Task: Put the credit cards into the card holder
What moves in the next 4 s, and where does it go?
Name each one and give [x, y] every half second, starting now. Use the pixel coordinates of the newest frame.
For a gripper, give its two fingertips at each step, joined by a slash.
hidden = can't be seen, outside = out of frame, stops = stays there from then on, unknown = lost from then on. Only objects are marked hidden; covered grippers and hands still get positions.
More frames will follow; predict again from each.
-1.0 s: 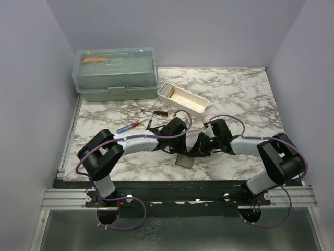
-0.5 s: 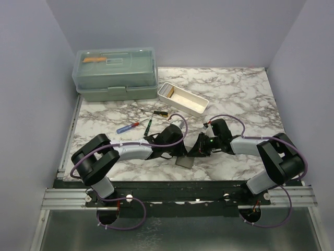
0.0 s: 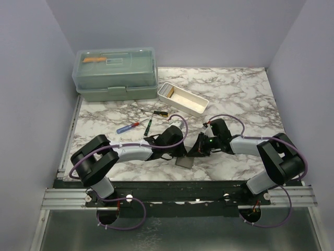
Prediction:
robot's left gripper: [185, 154]/[185, 154] [185, 156]/[185, 156] [182, 157]/[182, 157] [181, 158]/[181, 158] [180, 158]/[180, 158] [181, 157]/[181, 157] [172, 152]/[182, 154] [161, 102]/[181, 104] [141, 89]/[162, 92]
robot's right gripper: [188, 155]/[188, 155] [190, 156]/[191, 156] [189, 154]/[189, 154] [192, 151]/[192, 151] [193, 150]/[193, 150] [194, 151]/[194, 151] [197, 142]/[199, 143] [210, 114]/[225, 116] [235, 98]/[256, 98]

